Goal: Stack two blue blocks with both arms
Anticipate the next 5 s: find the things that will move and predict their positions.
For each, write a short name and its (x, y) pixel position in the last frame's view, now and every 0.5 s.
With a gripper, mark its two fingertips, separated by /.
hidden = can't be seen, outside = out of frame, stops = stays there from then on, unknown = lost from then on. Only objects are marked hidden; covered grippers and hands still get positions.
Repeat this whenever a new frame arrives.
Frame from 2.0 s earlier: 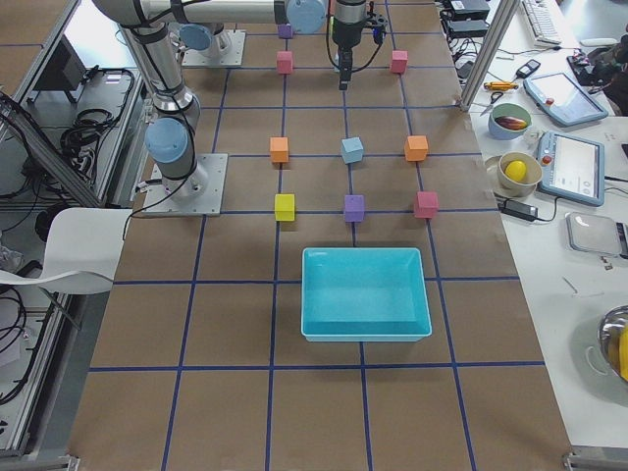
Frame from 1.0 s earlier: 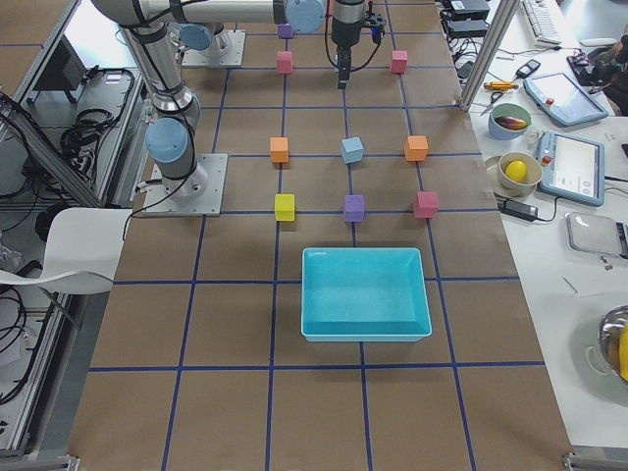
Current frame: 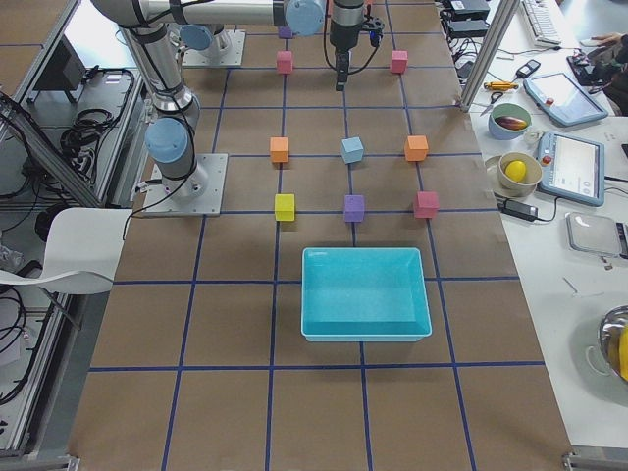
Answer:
light blue block: (352, 150) (352, 150) (352, 150) (352, 150) (352, 150) (352, 150) (355, 146) (366, 130) (377, 113) (375, 108) (373, 103)
light blue block: (343, 61) (343, 61) (343, 61) hidden (343, 61) (343, 61) (343, 61) hidden hidden hidden (350, 34)
robot's left gripper: outside outside outside outside outside/(341, 1) (342, 10)/(342, 23) (342, 39)/(342, 52) (341, 54)/(339, 67) (342, 60)/(340, 68) (348, 51)/(347, 59) (350, 34)/(349, 42)
robot's right gripper: (339, 71)/(339, 90) (339, 71)/(340, 90) (349, 83)/(350, 102) (366, 113)/(372, 131) (355, 132)/(362, 150) (351, 137)/(358, 154) (350, 142)/(355, 155) (362, 132)/(365, 143) (377, 104)/(378, 114) (379, 93)/(379, 102) (374, 95)/(374, 104)

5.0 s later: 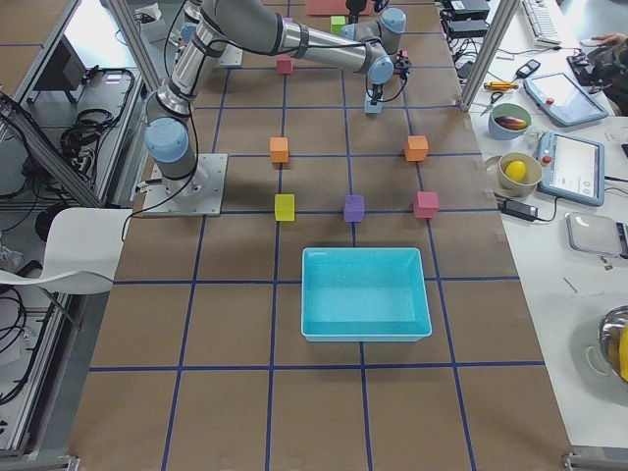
light blue block: (350, 34) (351, 33) (351, 32) (351, 30) hidden hidden (373, 83) stops
robot's left gripper: (350, 34)/(349, 42) (351, 33)/(351, 41) (355, 36)/(355, 43) (364, 45)/(365, 53) (370, 59)/(371, 67) (367, 80)/(368, 89) (368, 85)/(369, 94) (370, 86)/(370, 95) stops
robot's right gripper: (374, 95)/(374, 104) (373, 96)/(373, 105) (373, 91)/(373, 107) (379, 86)/(379, 103) (382, 83)/(382, 102) (362, 70)/(362, 91) (355, 72)/(354, 91) (348, 72)/(346, 91) stops

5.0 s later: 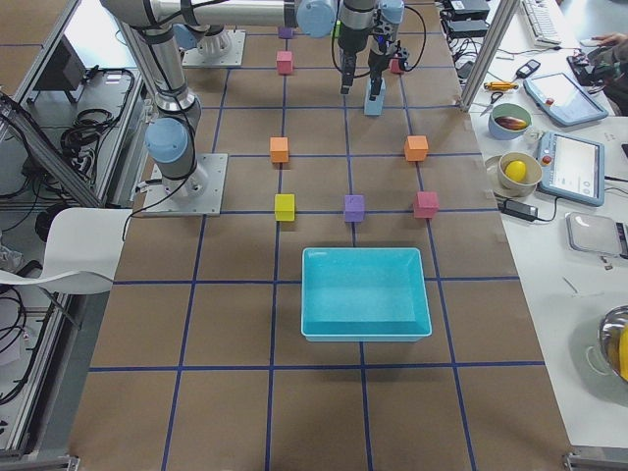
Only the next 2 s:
robot's left gripper: (372, 82)/(373, 98) (370, 73)/(371, 88) (359, 33)/(360, 47) (347, 3)/(347, 16) outside/(337, 7)

